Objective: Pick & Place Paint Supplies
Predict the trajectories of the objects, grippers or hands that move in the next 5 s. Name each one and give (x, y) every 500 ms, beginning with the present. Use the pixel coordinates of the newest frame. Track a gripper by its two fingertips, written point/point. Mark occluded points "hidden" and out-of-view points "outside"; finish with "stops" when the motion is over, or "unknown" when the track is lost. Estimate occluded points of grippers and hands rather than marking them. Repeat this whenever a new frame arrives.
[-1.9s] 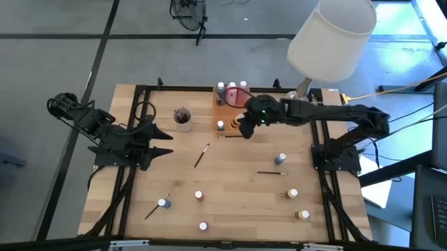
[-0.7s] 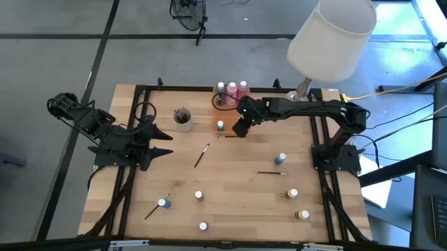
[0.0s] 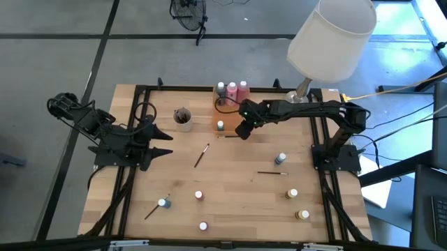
robot's left gripper: (173, 140)/(173, 151) (173, 139)/(173, 151) (173, 139)/(173, 151) (173, 139)/(173, 150) (173, 139)/(173, 150) (173, 139)/(173, 151) (173, 136)/(174, 148) (176, 138)/(176, 150) (178, 137)/(179, 149) (180, 135)/(181, 147) (185, 133)/(186, 144)
robot's right gripper: (243, 126)/(246, 122) (243, 127)/(246, 124) (241, 130)/(246, 125) (240, 132)/(247, 125) (240, 130)/(248, 121) (248, 142)/(254, 132) (266, 159)/(273, 149) (275, 169)/(281, 158) (275, 166)/(280, 156) (273, 163)/(281, 150) (280, 154)/(290, 142)

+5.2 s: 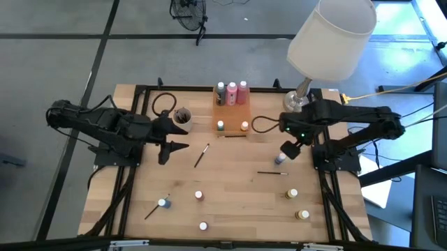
robot's left gripper: (188, 134)/(189, 145) (194, 137)/(194, 148) (194, 139)/(194, 150) stops
robot's right gripper: (290, 155)/(301, 144) (284, 157)/(295, 146) (279, 159)/(290, 149) (279, 162)/(289, 152) (278, 161)/(287, 152) (279, 160)/(286, 153) (279, 160)/(286, 154) (281, 160)/(285, 157) (282, 158)/(286, 154) (268, 140)/(271, 136) (256, 122)/(259, 118)

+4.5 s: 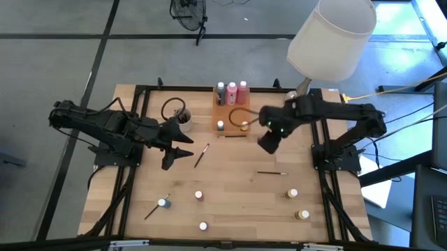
robot's left gripper: (193, 143)/(193, 154) (194, 141)/(194, 152) (192, 132)/(192, 143) (188, 119)/(189, 130) (188, 116)/(189, 126) stops
robot's right gripper: (268, 140)/(271, 136) (256, 122)/(259, 118) (247, 111)/(249, 106) (246, 110)/(249, 106) (246, 114)/(248, 110) (246, 114)/(249, 110) (247, 116)/(250, 112) (247, 119)/(249, 115) (247, 119)/(249, 115) stops

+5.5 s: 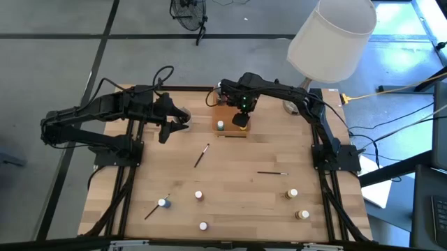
robot's left gripper: (188, 116)/(188, 126) (188, 116)/(188, 127) (187, 117)/(188, 127) (186, 119)/(188, 128) (186, 135)/(184, 144) (182, 141)/(179, 151) (183, 141)/(179, 150) (186, 141)/(183, 151) (190, 140)/(186, 150) (192, 142)/(189, 151) (196, 137)/(193, 146)
robot's right gripper: (245, 121)/(249, 112) (245, 114)/(250, 105) (234, 128)/(239, 120) (243, 166)/(245, 156) (245, 176)/(252, 167) (253, 191)/(263, 184) (247, 204)/(257, 196) (245, 204)/(259, 193) (267, 198)/(283, 187) (281, 198)/(300, 192) (271, 198)/(289, 190)

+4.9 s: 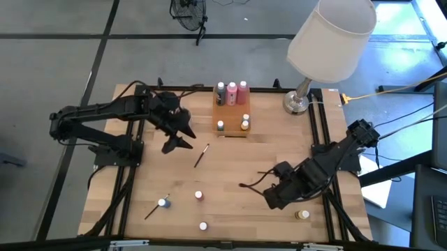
robot's right gripper: (276, 199)/(293, 191) (278, 199)/(296, 191) (287, 196)/(304, 188) (286, 205)/(302, 195) (291, 200)/(307, 191) (288, 201)/(304, 194) (287, 200)/(303, 193) (286, 201)/(301, 193) (288, 199)/(303, 191) stops

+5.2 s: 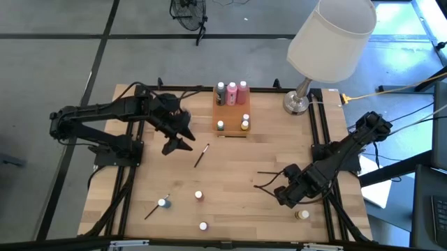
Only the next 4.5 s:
robot's left gripper: (195, 141)/(192, 150) (195, 141)/(192, 151) (195, 141)/(192, 150) (195, 141)/(192, 150) (195, 141)/(192, 150) (195, 141)/(192, 150) (195, 141)/(193, 150) (195, 141)/(193, 150) (194, 141)/(191, 150) (187, 135)/(183, 145)
robot's right gripper: (286, 197)/(302, 190) (287, 198)/(303, 192) (287, 199)/(302, 192) (287, 199)/(302, 191) (287, 198)/(300, 191) (288, 198)/(301, 192) (289, 196)/(299, 192) (290, 196)/(297, 192) (291, 196)/(296, 194) (287, 194)/(292, 192)

